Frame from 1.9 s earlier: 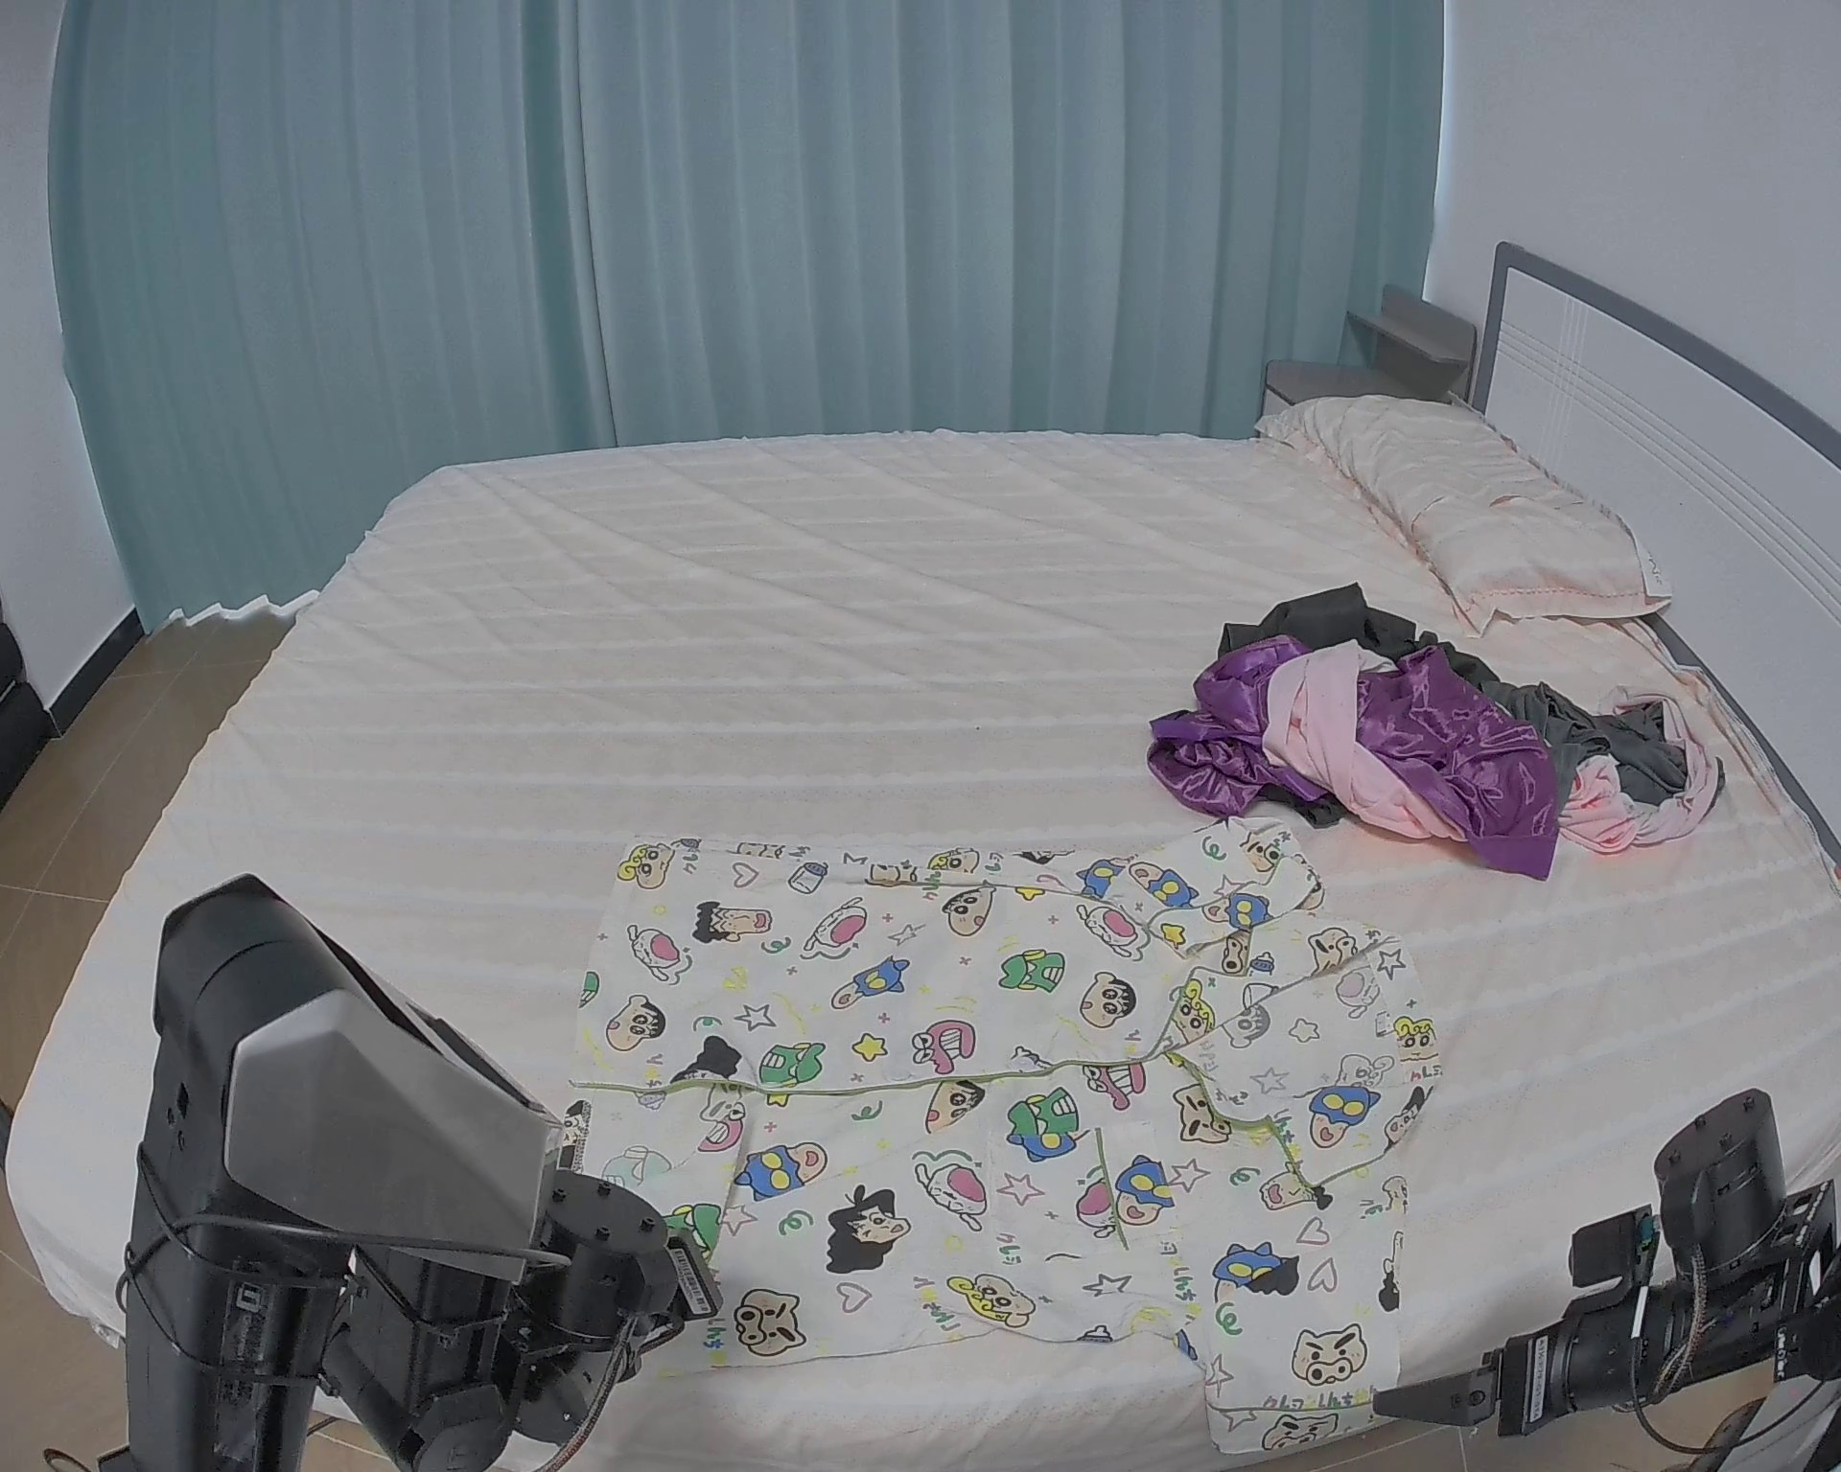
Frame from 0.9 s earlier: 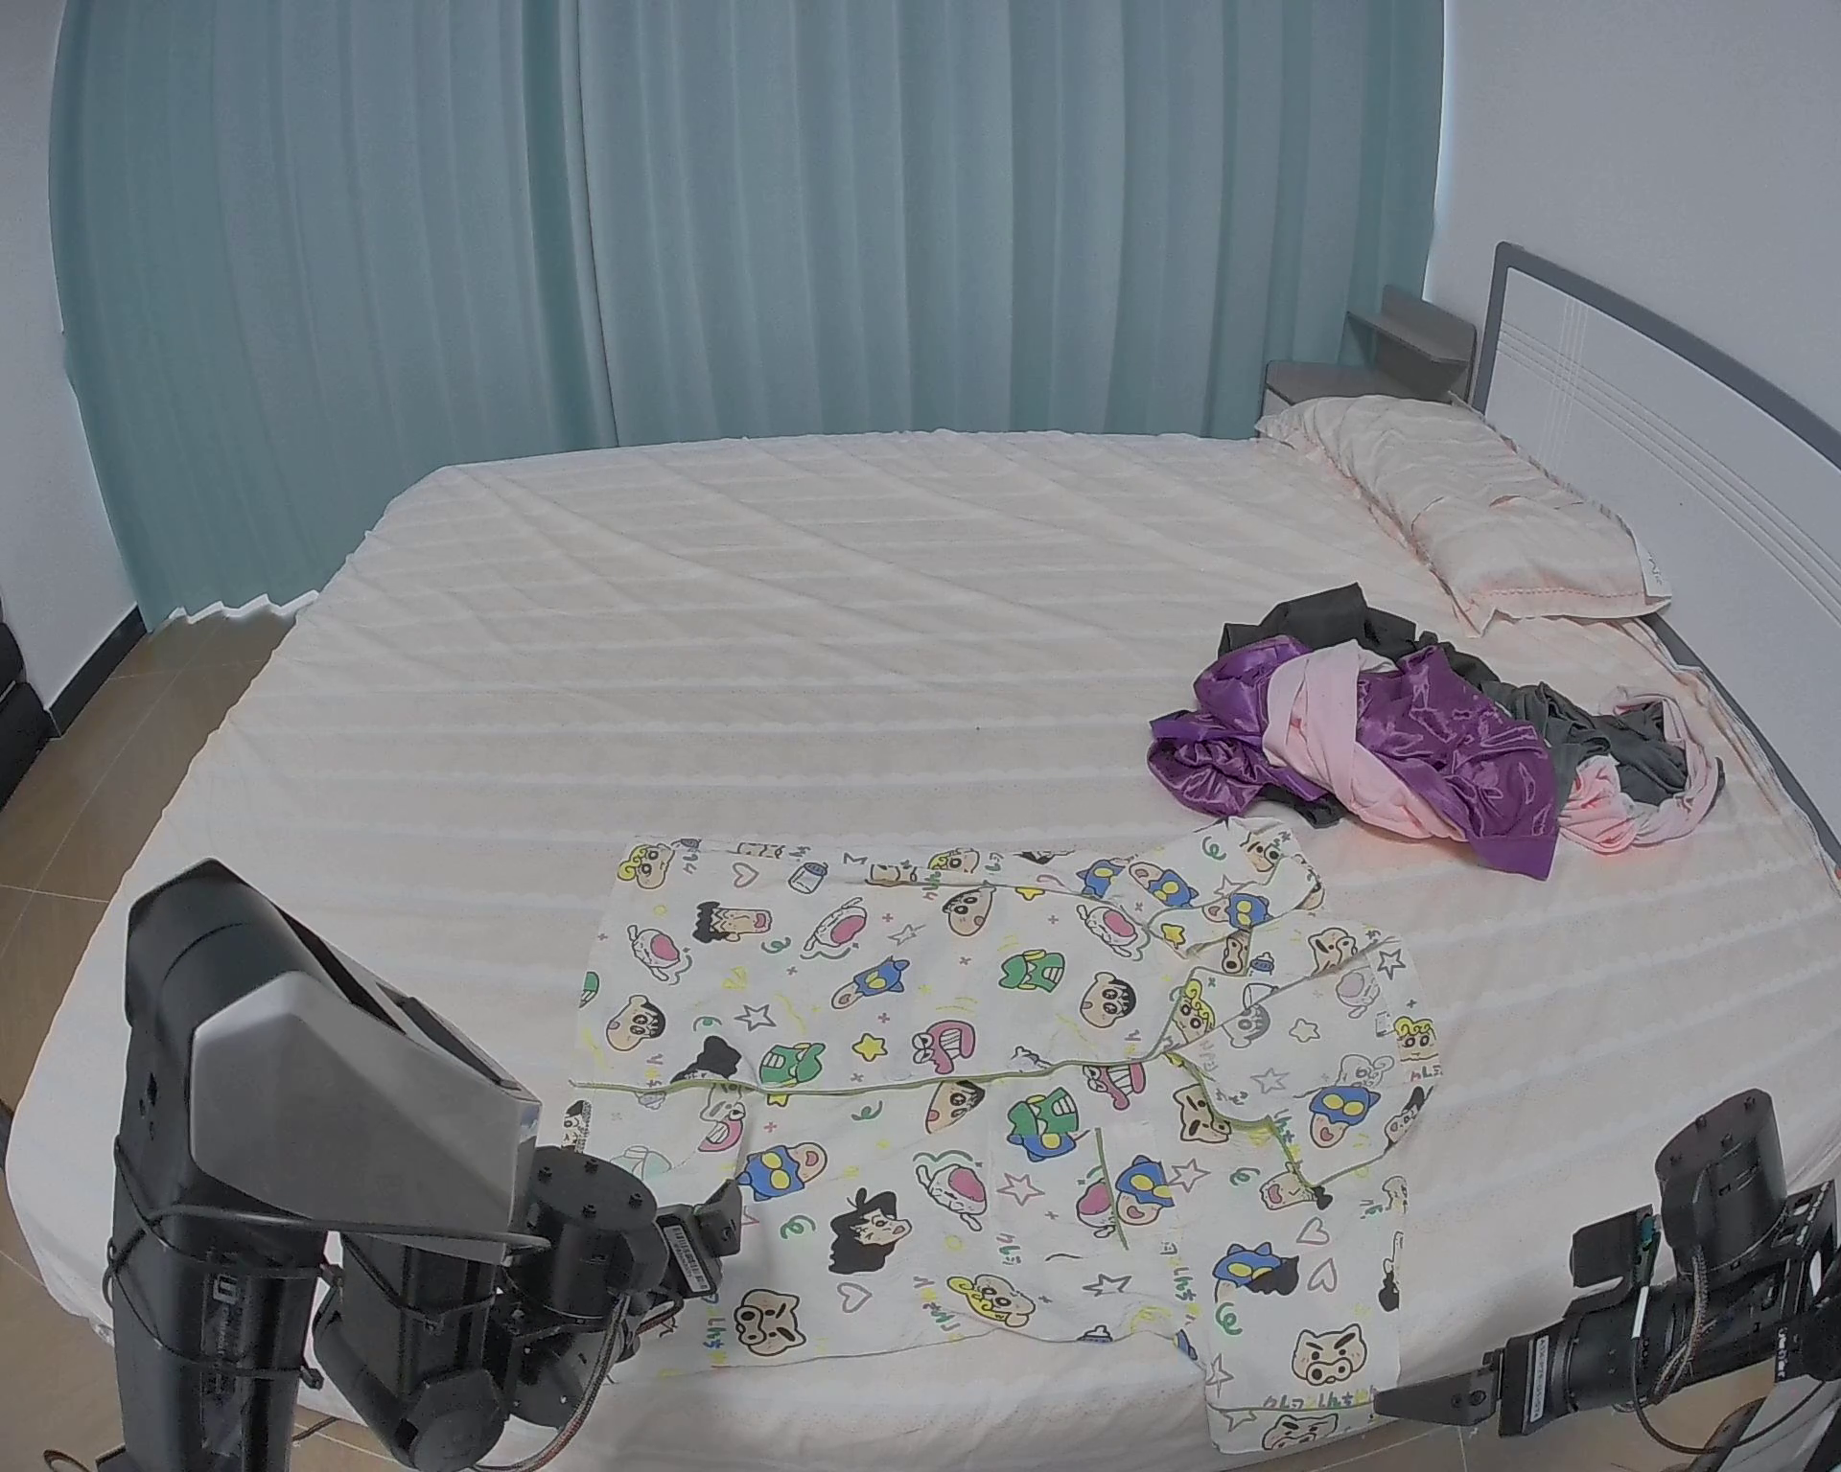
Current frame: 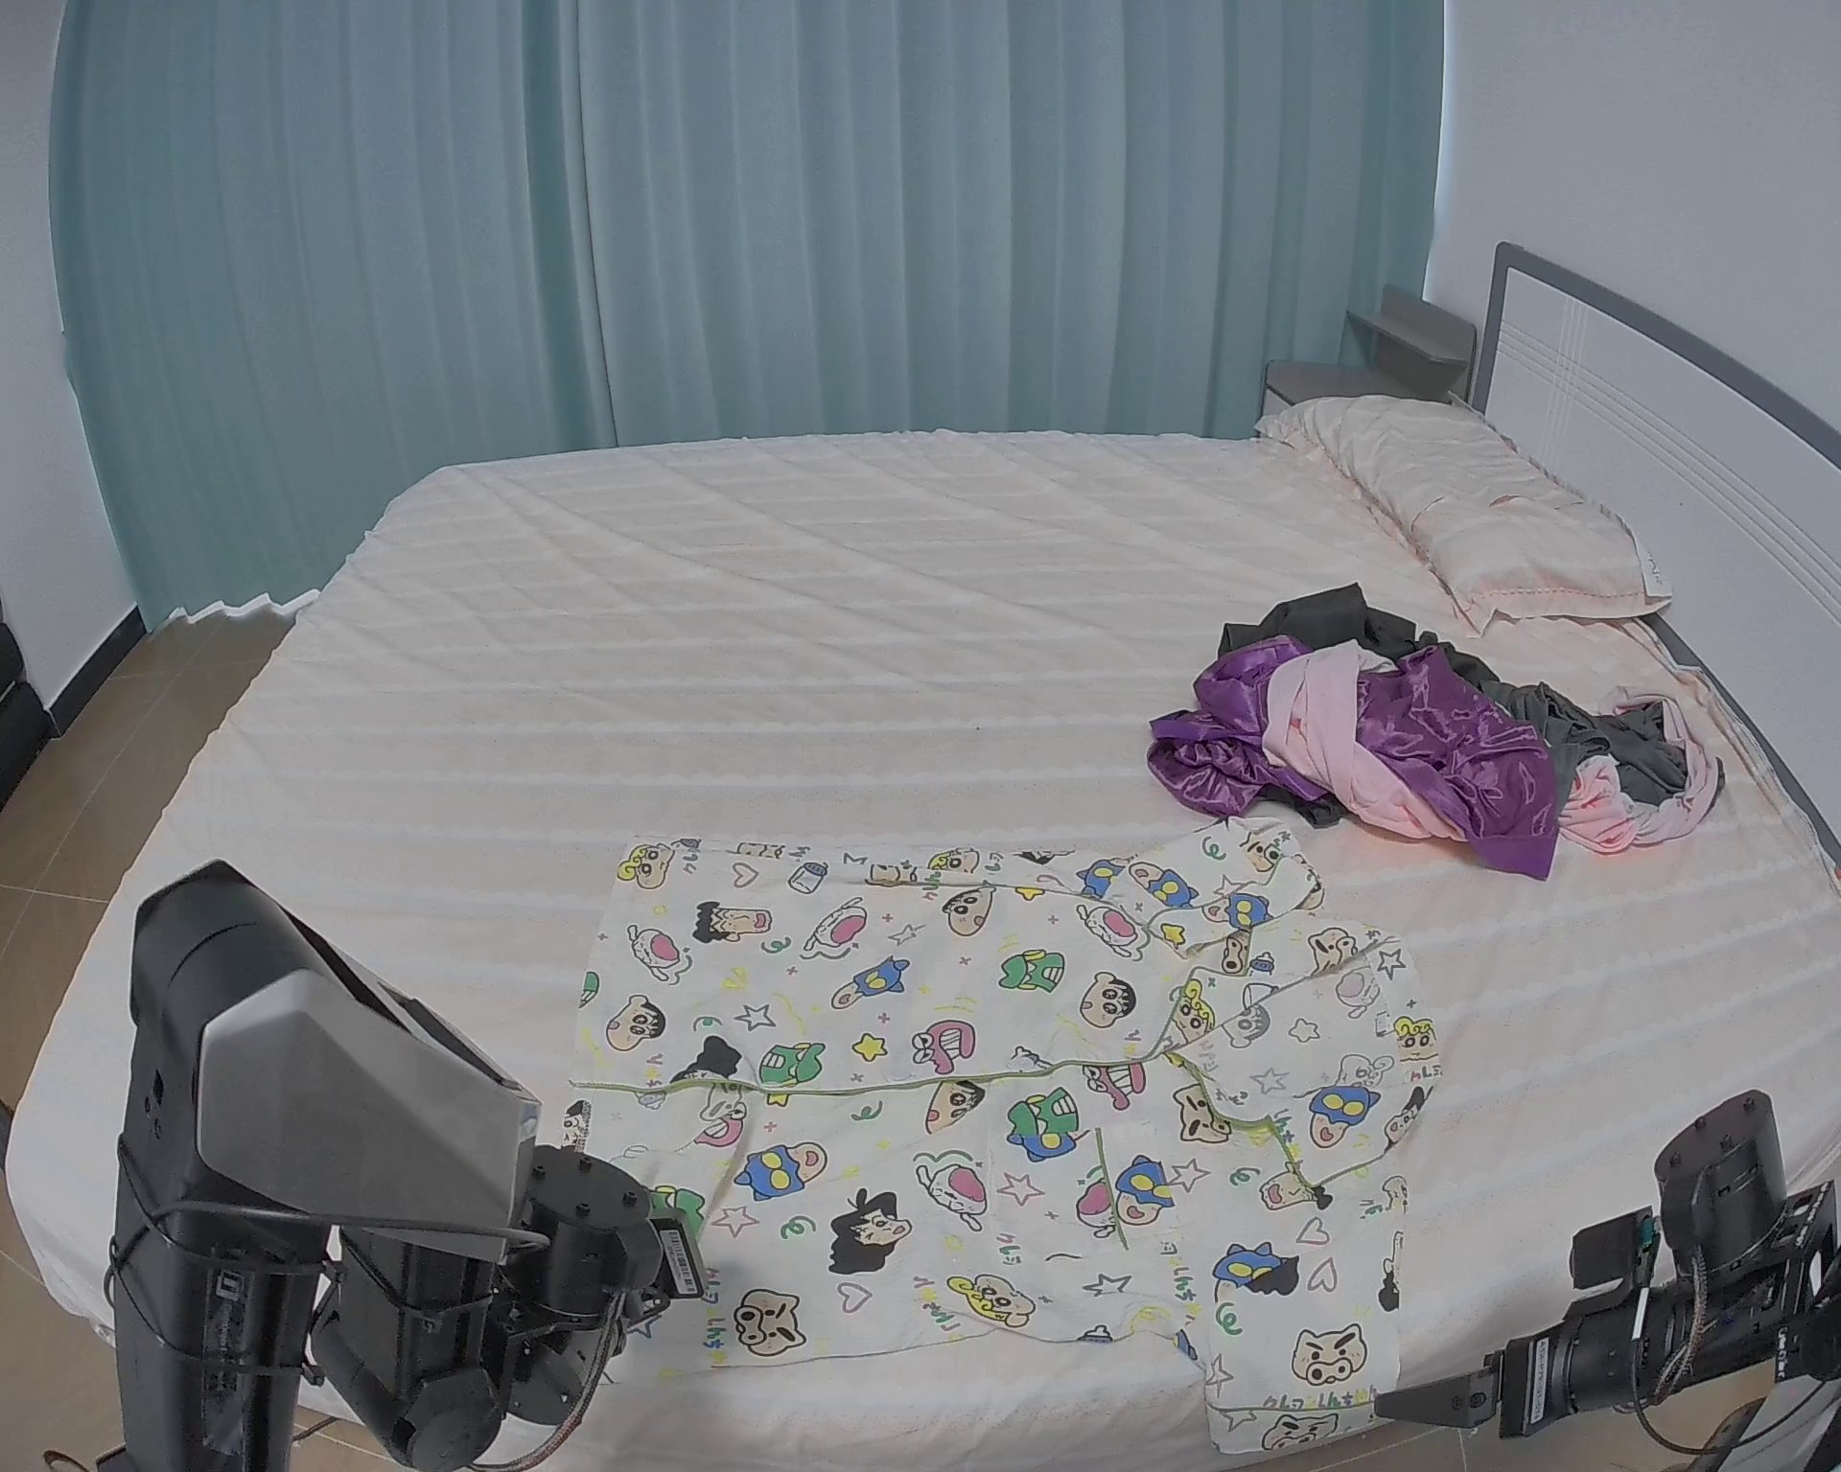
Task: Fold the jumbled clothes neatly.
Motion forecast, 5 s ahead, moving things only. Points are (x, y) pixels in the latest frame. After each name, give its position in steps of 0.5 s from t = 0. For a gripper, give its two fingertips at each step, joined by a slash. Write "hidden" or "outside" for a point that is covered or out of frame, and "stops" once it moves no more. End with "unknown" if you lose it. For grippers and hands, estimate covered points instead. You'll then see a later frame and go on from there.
white cartoon-print pajama shirt: (1007, 1113) (1001, 1113) (998, 1113) (998, 1113) (998, 1113) (998, 1144) (998, 1173) (963, 1175) stops
robot's left gripper: (631, 1196)/(638, 1195) (574, 1102)/(581, 1101) (560, 1101)/(566, 1101) (506, 1114)/(610, 1101) (452, 1090)/(578, 1058) (448, 1079)/(573, 1038) (459, 1085)/(584, 1040) (476, 1100)/(607, 1055) (479, 1116)/(607, 1065) (469, 1121)/(598, 1070) (464, 1133)/(590, 1078)
robot's right gripper: (1381, 1400)/(1488, 1361) (1382, 1399)/(1488, 1360) (1382, 1400)/(1488, 1361) (1384, 1406)/(1490, 1367) (1386, 1403)/(1492, 1363) (1387, 1402)/(1492, 1362) (1388, 1320)/(1491, 1297) (1302, 987)/(1392, 1072) (1138, 877)/(1225, 970) (1093, 937)/(1181, 1019) (1096, 871)/(1178, 954)

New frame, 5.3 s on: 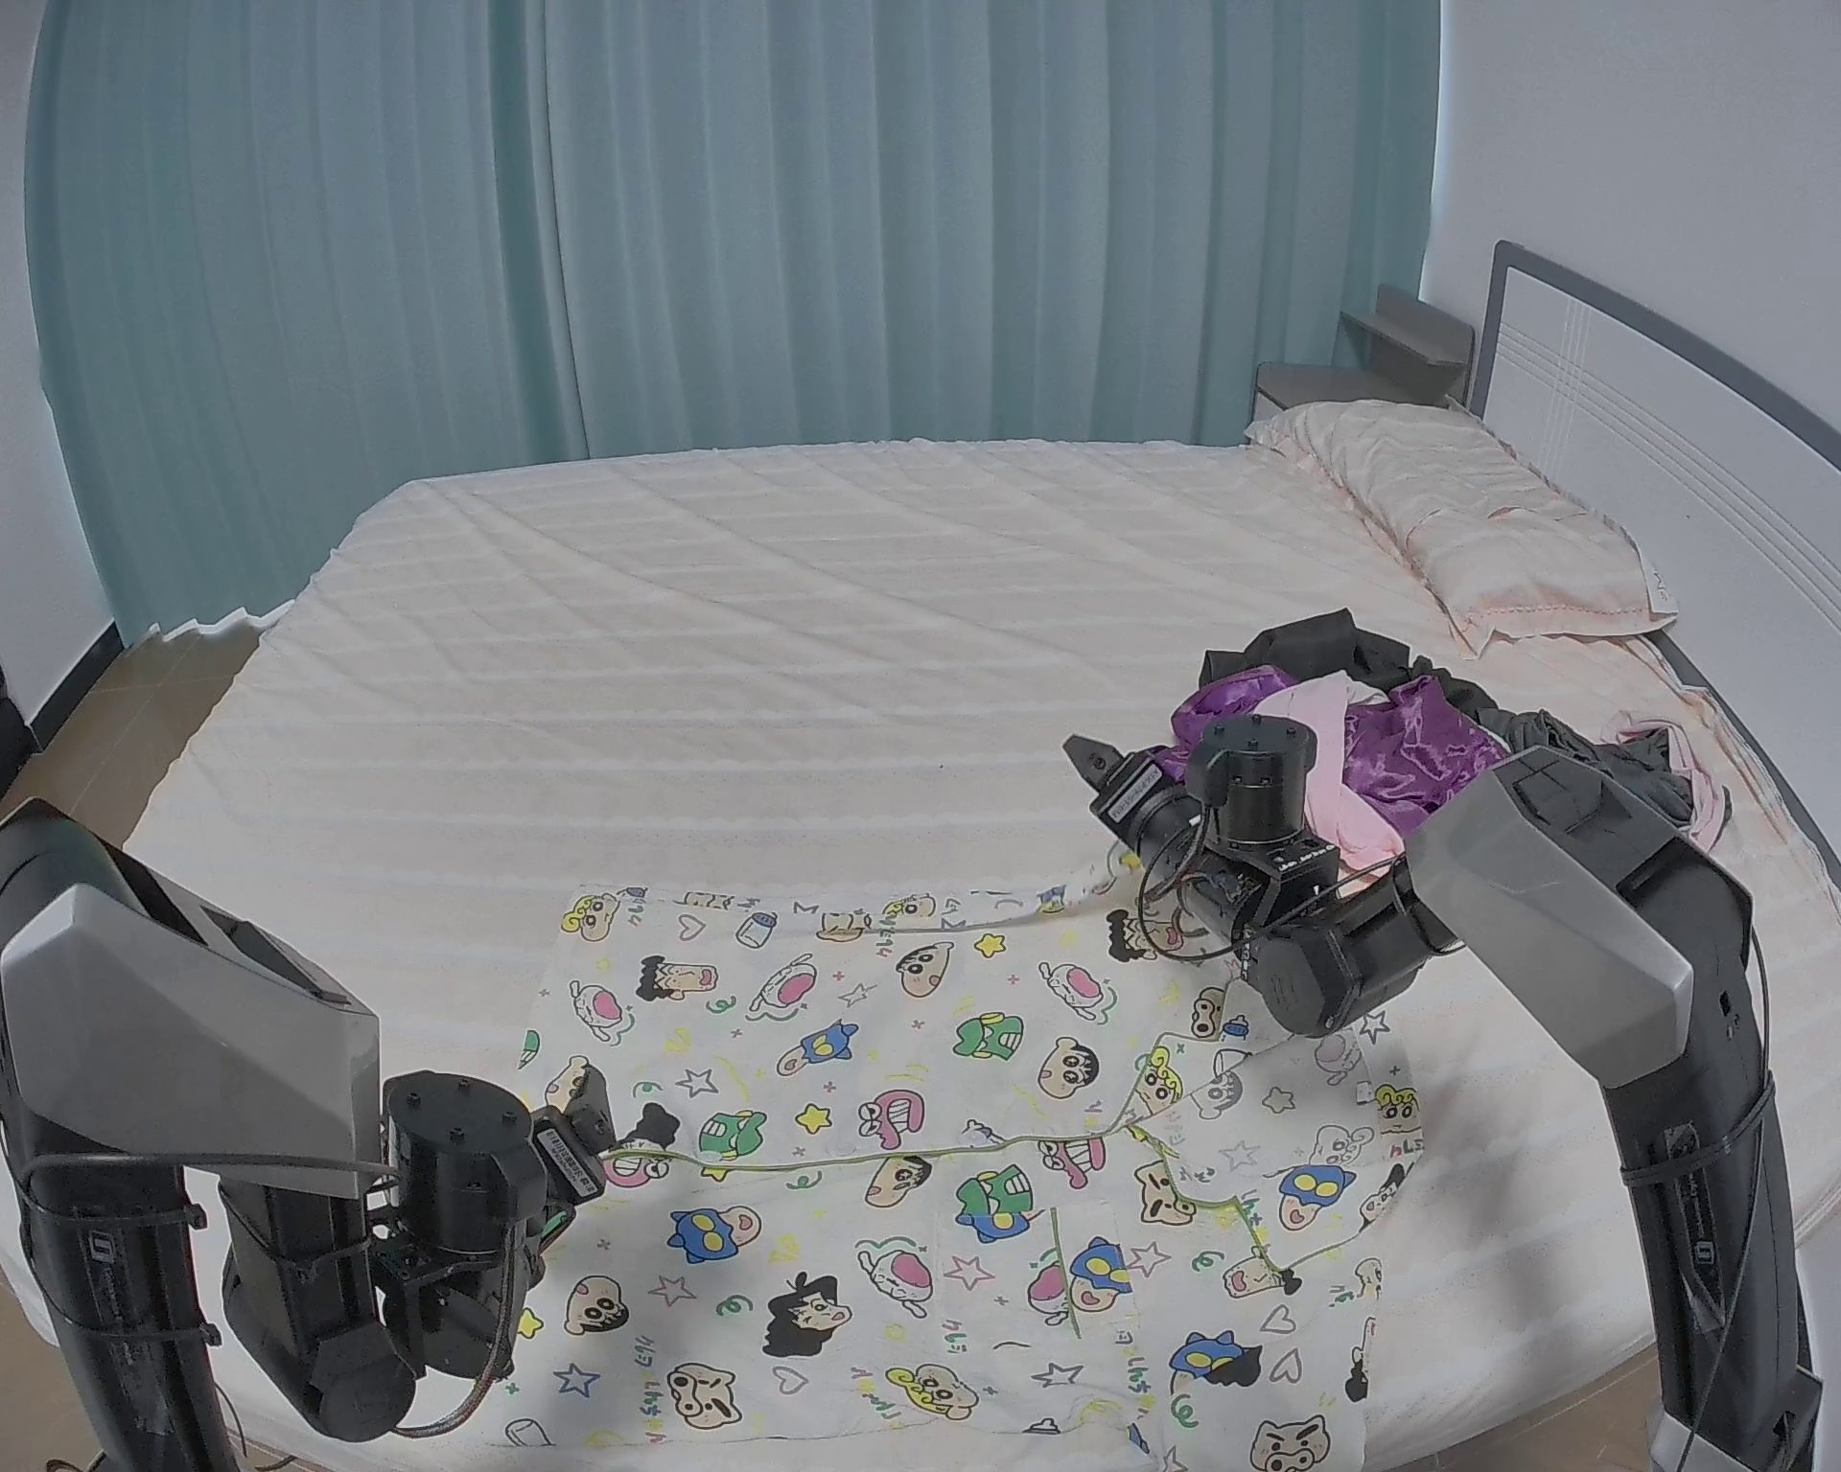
robot's left gripper: (462, 1136)/(587, 1080) (454, 1137)/(579, 1081) (451, 1140)/(576, 1084) (451, 1140)/(576, 1084) (449, 1141)/(574, 1085) (448, 1142)/(573, 1086) (447, 1143)/(572, 1087) (440, 1144)/(566, 1088) (434, 1132)/(558, 1072) (428, 1128)/(552, 1068) (422, 1122)/(547, 1061)
robot's right gripper: (1080, 749)/(1157, 827) (1086, 737)/(1179, 783) (1120, 662)/(1208, 713) (1106, 761)/(1190, 822) (1076, 823)/(1164, 881) (1078, 845)/(1165, 901) (1129, 722)/(1208, 787) (1137, 746)/(1216, 813) (1097, 824)/(1180, 888) (1151, 773)/(1225, 842) (1187, 740)/(1261, 812)

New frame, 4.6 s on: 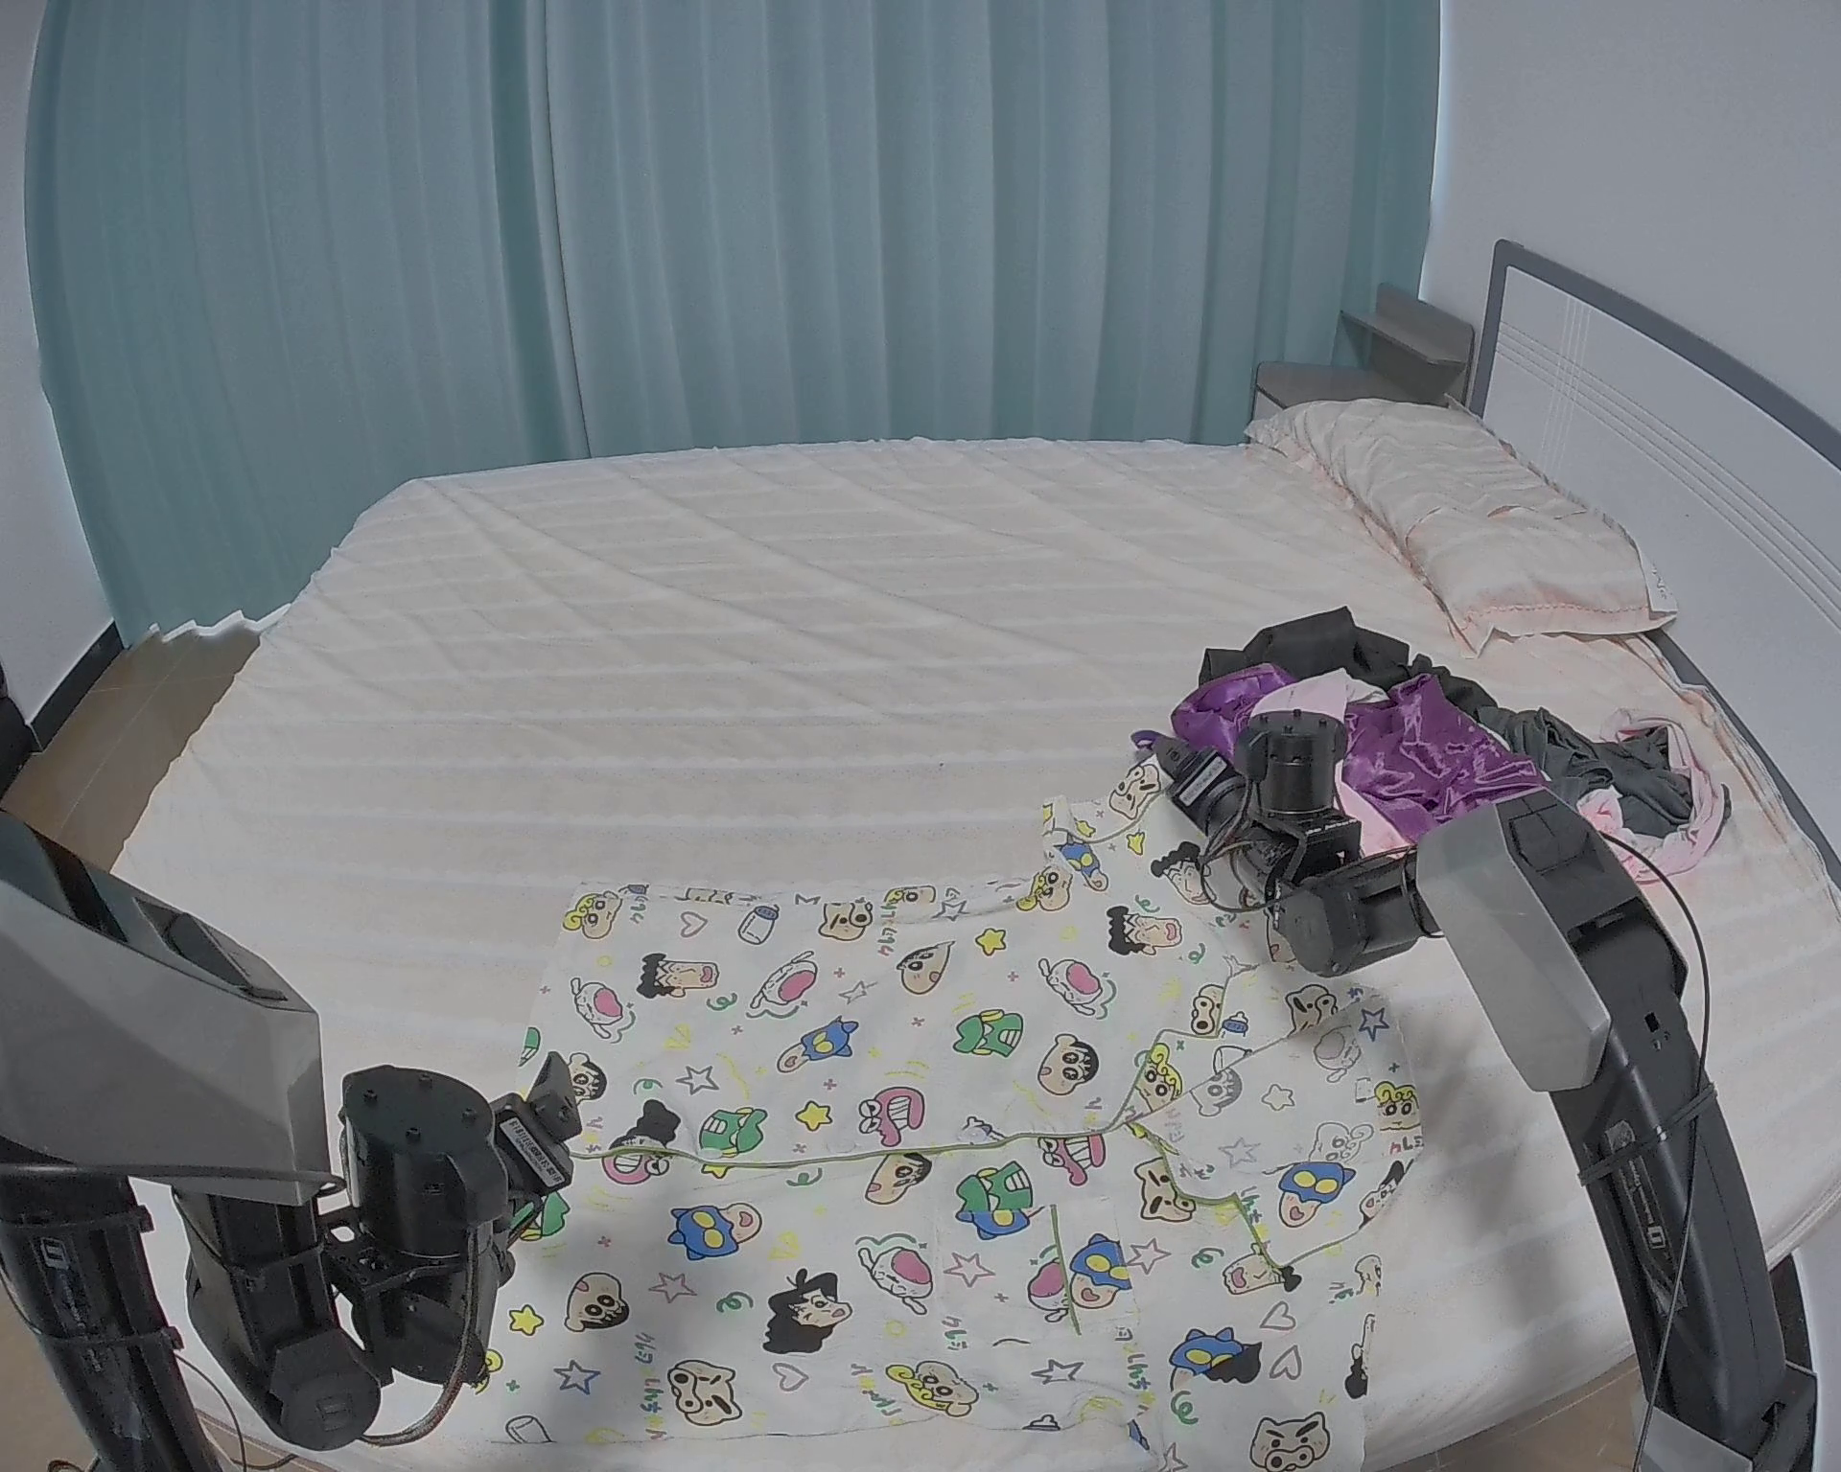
white cartoon-print pajama shirt: (958, 1153) (958, 1153) (958, 1153) (958, 1101) (960, 1074) (962, 1048) (964, 1026) stops
robot's left gripper: (425, 1125)/(550, 1064) (422, 1122)/(548, 1061) (451, 1130)/(584, 1077) (496, 1182)/(626, 1124) (533, 1226)/(660, 1170) (507, 1248)/(608, 1179) (458, 1265)/(578, 1223) (484, 1277)/(606, 1240) (541, 1254)/(574, 1244) (530, 1136)/(536, 1133) (491, 1108)/(497, 1106)
robot's right gripper: (1165, 747)/(1237, 819) (1195, 766)/(1272, 835) (1270, 867)/(1355, 932) (1360, 974)/(1444, 1041) (1356, 1021)/(1443, 1084) (1350, 1044)/(1438, 1105) (1339, 1055)/(1427, 1117) (1325, 1054)/(1411, 1113) (1307, 1098)/(1398, 1148) (1271, 1152)/(1374, 1179) (1234, 1197)/(1310, 1202)

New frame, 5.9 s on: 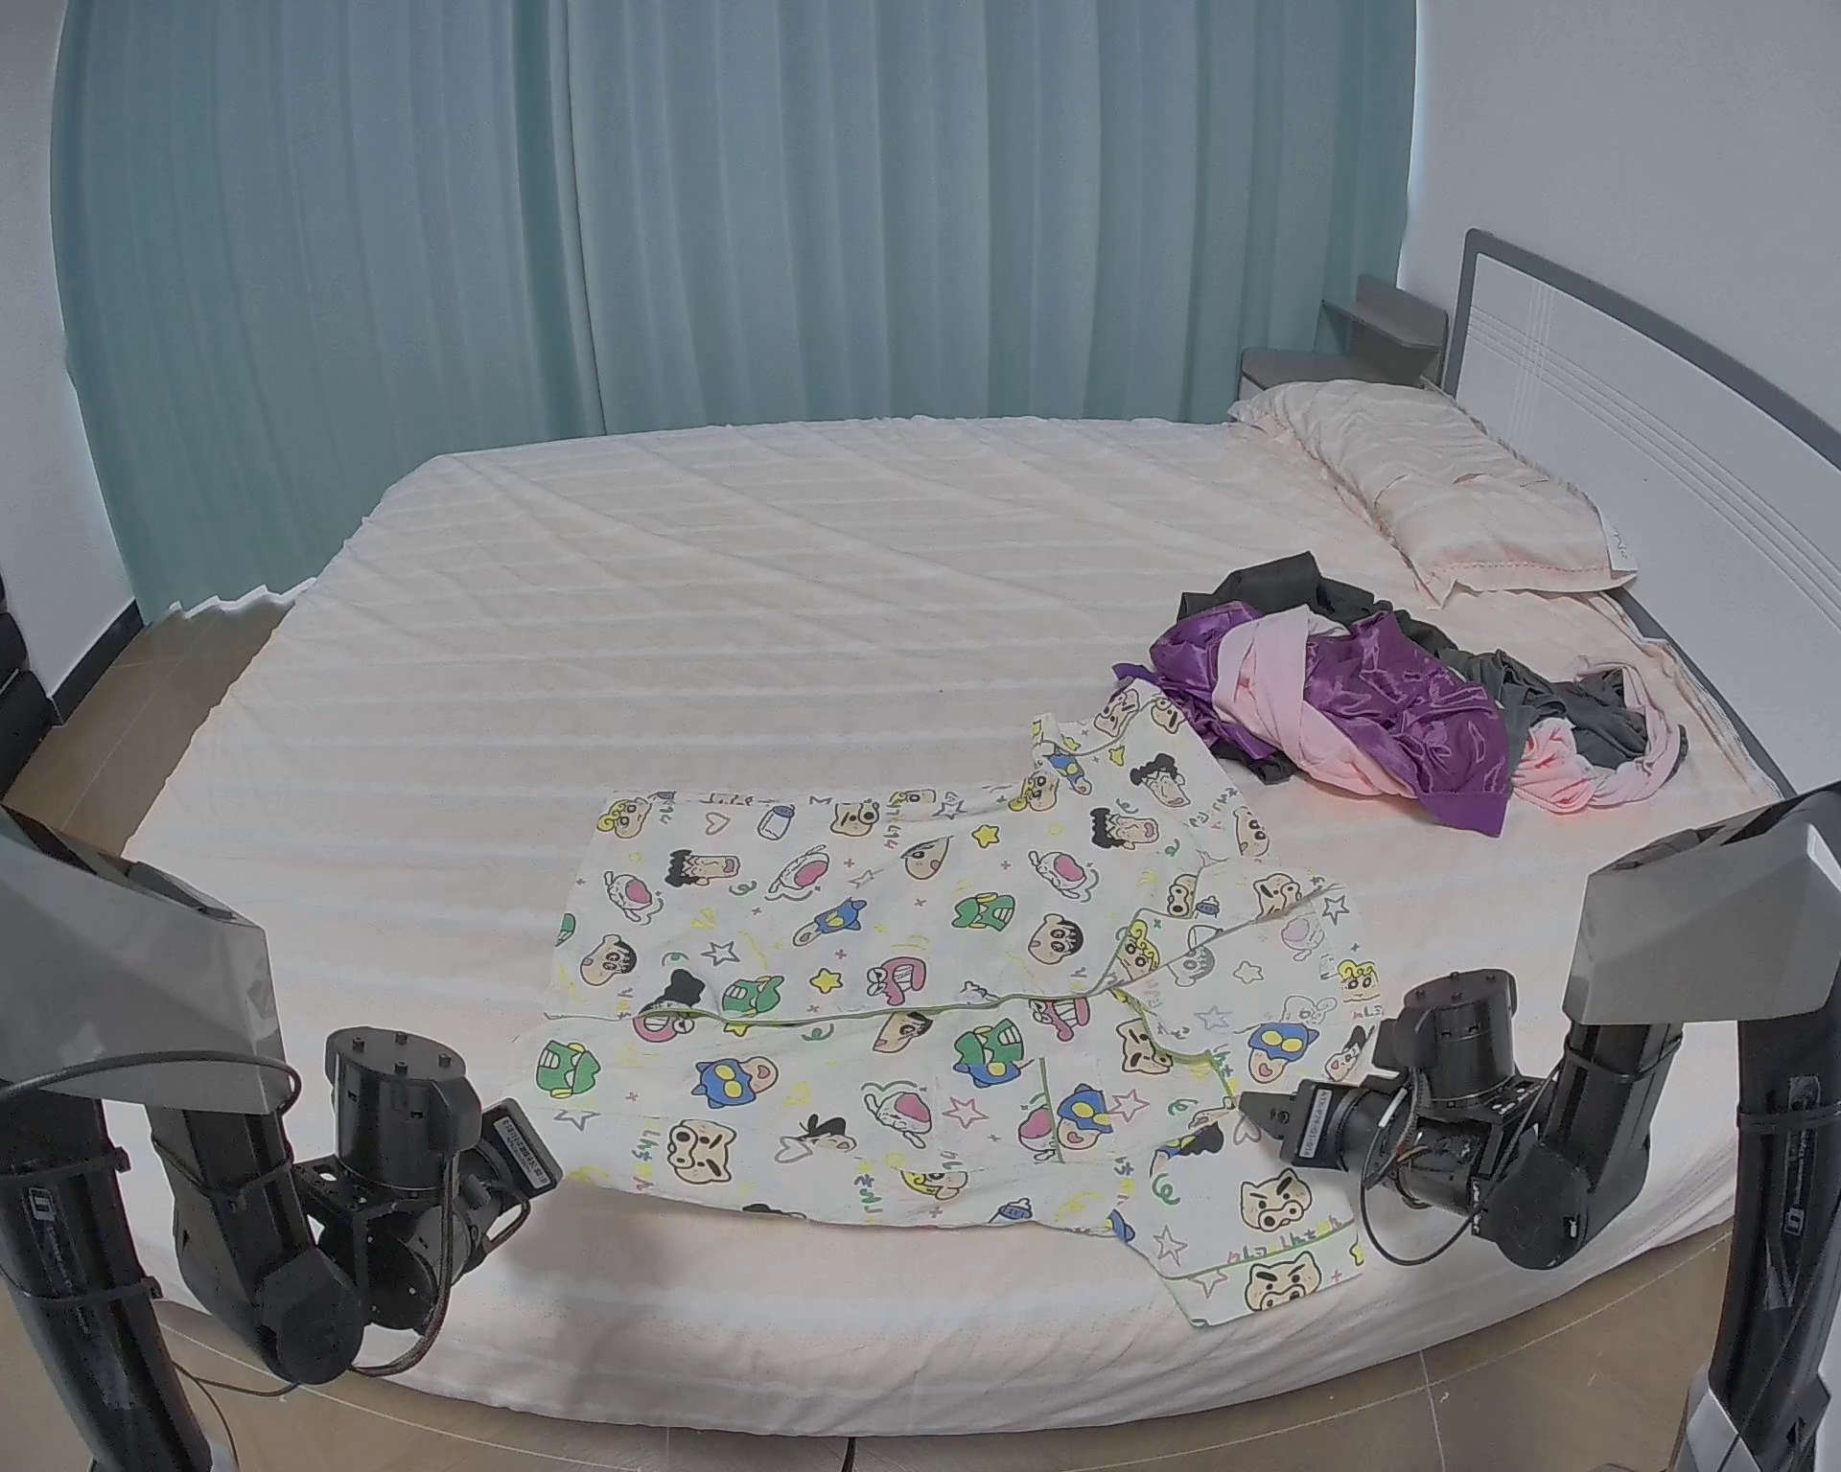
white cartoon-print pajama shirt: (967, 1012) (967, 1012) (967, 1012) (967, 1012) (967, 1014) (967, 1017) (970, 1029) (970, 1055) (964, 1100) (958, 1137) (960, 1119)
robot's left gripper: (498, 1128)/(503, 1125) (498, 1137)/(503, 1134) (497, 1142)/(502, 1139) (495, 1142)/(501, 1139) (494, 1144)/(500, 1141) (495, 1165)/(501, 1163) (495, 1194)/(501, 1193) (499, 1253)/(506, 1252) (482, 1318)/(489, 1318) (469, 1361)/(477, 1362) (490, 1260)/(498, 1259)
robot's right gripper: (1250, 1095)/(1328, 1105) (1304, 1155)/(1409, 1159) (1263, 1260)/(1369, 1216) (1255, 1294)/(1361, 1249) (1308, 1277)/(1315, 1274) (1323, 1271)/(1327, 1269) (1373, 1342)/(1378, 1339) (1391, 1374)/(1396, 1371) (1413, 1406)/(1418, 1403) (1432, 1450)/(1436, 1446) (1410, 1378)/(1415, 1375)

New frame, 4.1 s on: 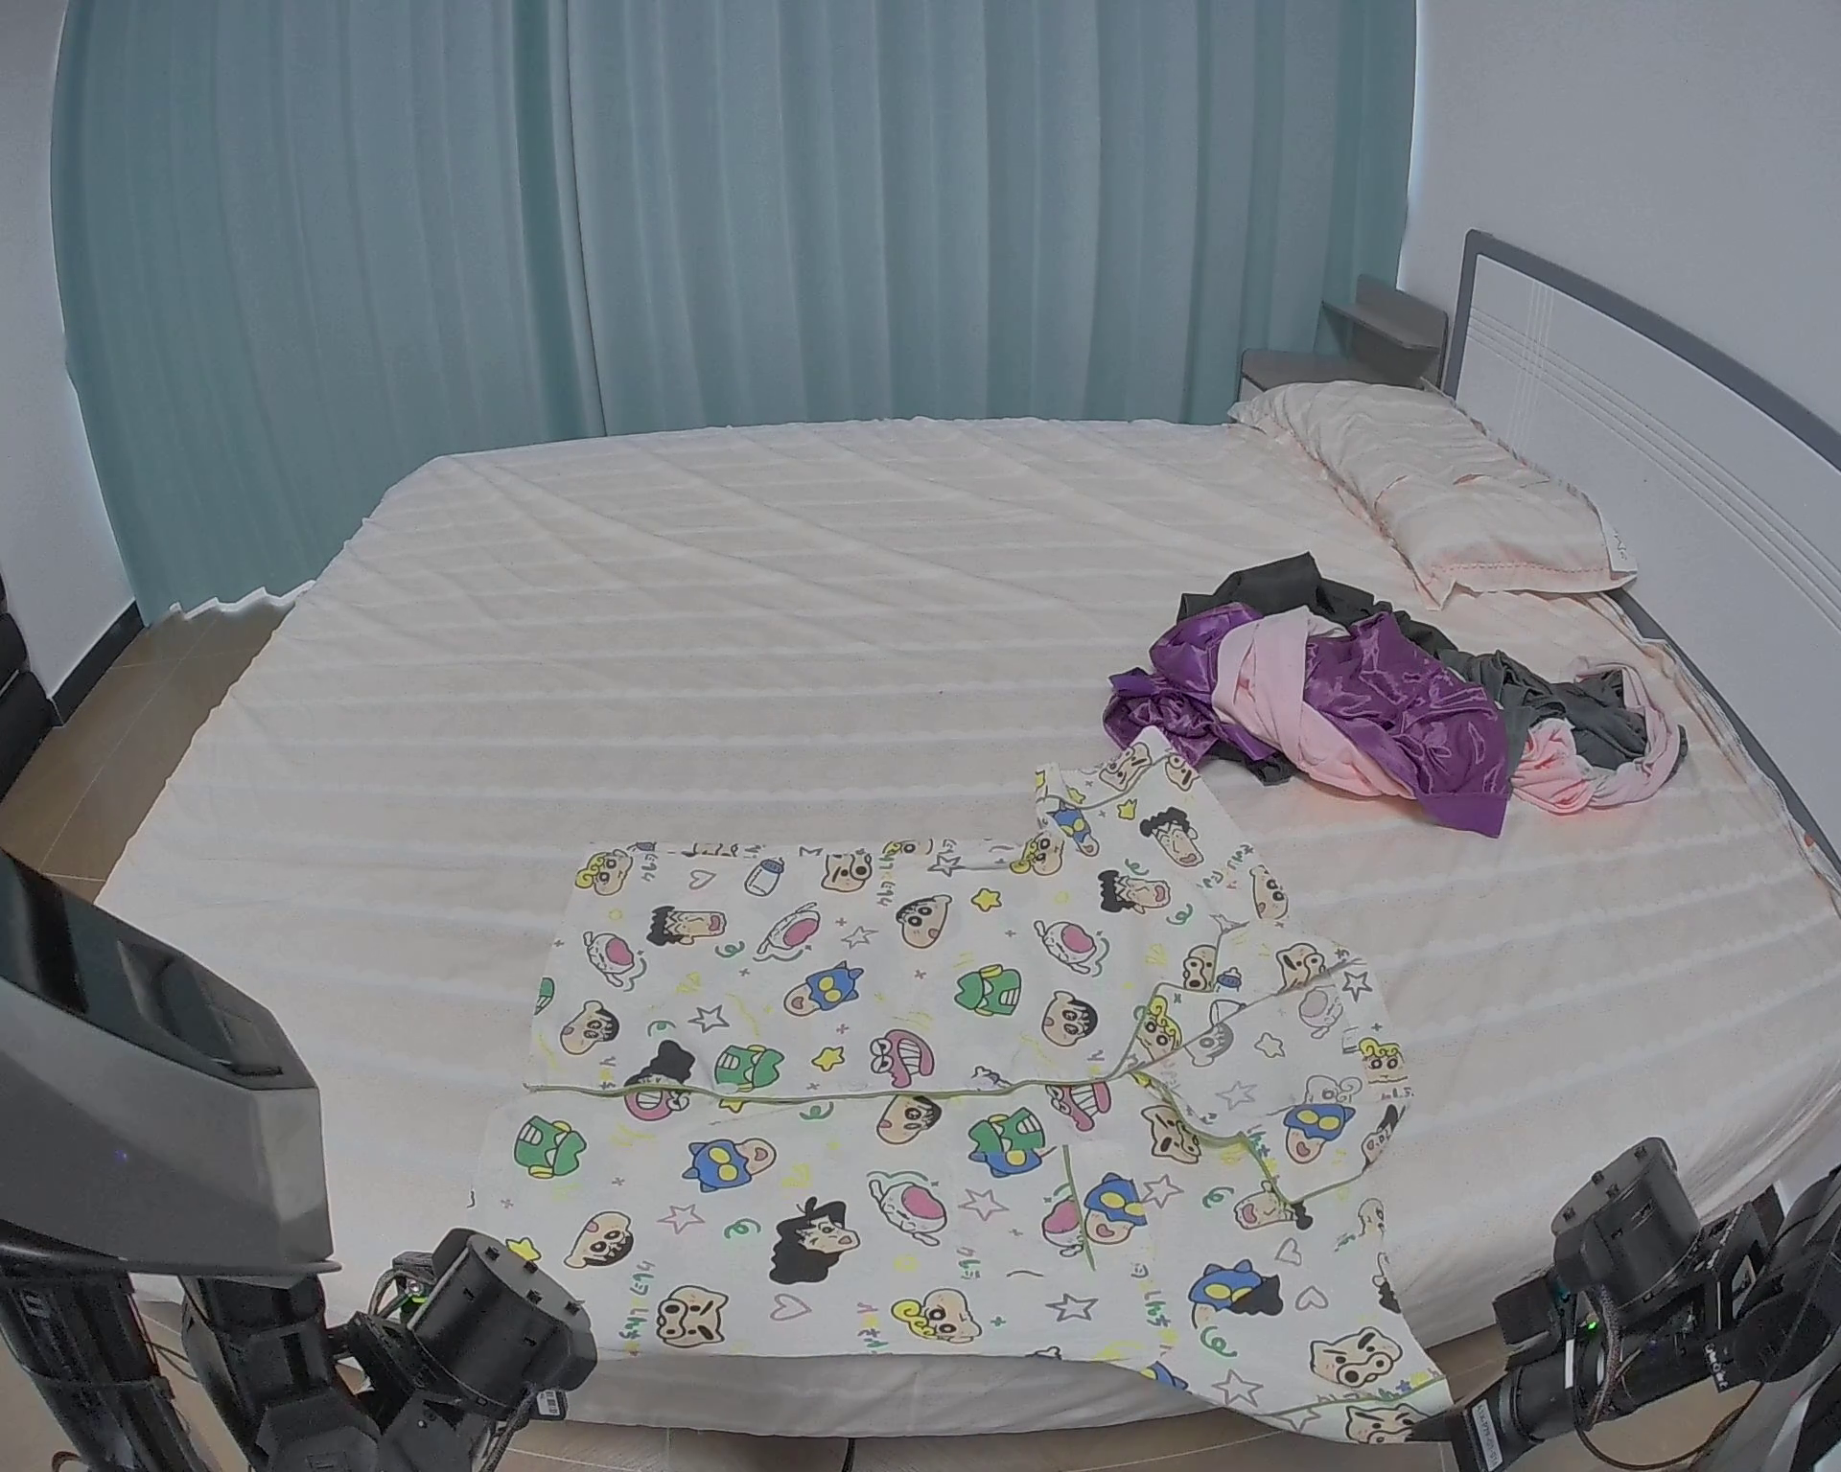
white cartoon-print pajama shirt: (961, 1110) (958, 1144) (961, 1113) (963, 1075) (961, 1051) stops
robot's left gripper: (476, 1329)/(484, 1329) (476, 1368)/(484, 1369) (490, 1222)/(497, 1221) (504, 1125)/(510, 1122) (526, 1071)/(531, 1067) (537, 1065)/(542, 1061) (545, 1064)/(550, 1061) (499, 1098)/(599, 1030) (435, 1066)/(541, 986) (445, 1115)/(544, 1018) (458, 1111)/(541, 999)
robot's right gripper: (1419, 1422)/(1423, 1419) (1430, 1450)/(1434, 1446) (1409, 1336)/(1414, 1333) (1386, 1195)/(1392, 1195) (1359, 1079)/(1364, 1079) (1351, 1025)/(1355, 1027) (1337, 1007)/(1341, 1009) (1288, 981)/(1372, 1041) (1281, 974)/(1355, 1072) (1245, 1000)/(1325, 1091) (1237, 1014)/(1318, 1101)

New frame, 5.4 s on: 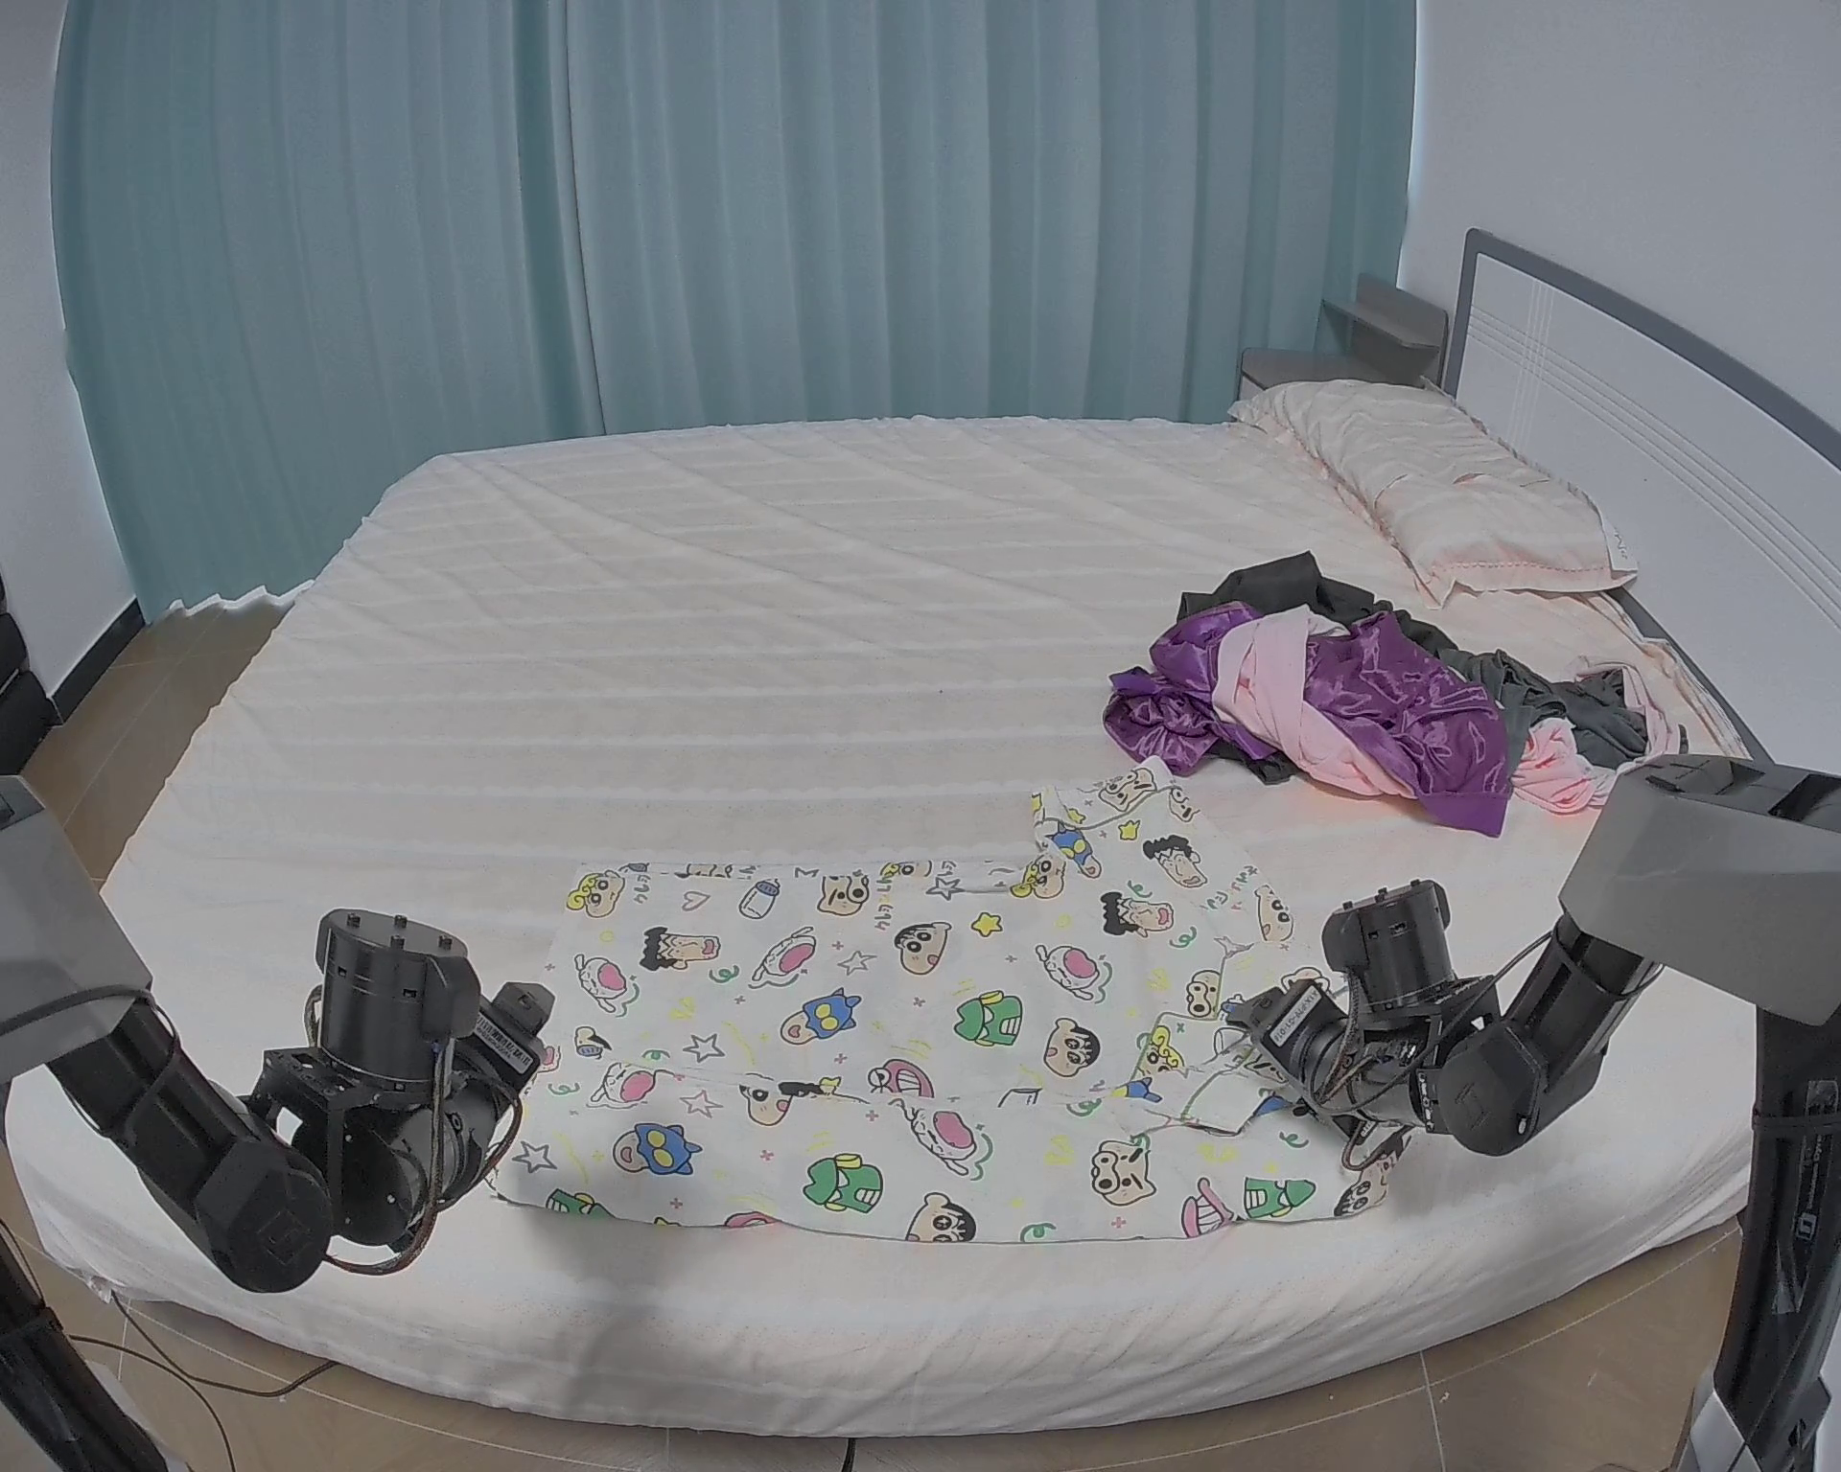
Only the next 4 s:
robot's right gripper: (1237, 1016)/(1307, 1092) (1290, 1055)/(1294, 1059) (1311, 1049)/(1314, 1053) (1294, 1080)/(1298, 1084) (1227, 1140)/(1333, 1192) (1181, 1095)/(1303, 1166) (1024, 1092)/(1149, 1156) (960, 1085)/(1080, 1146) (970, 1043)/(1089, 1103)

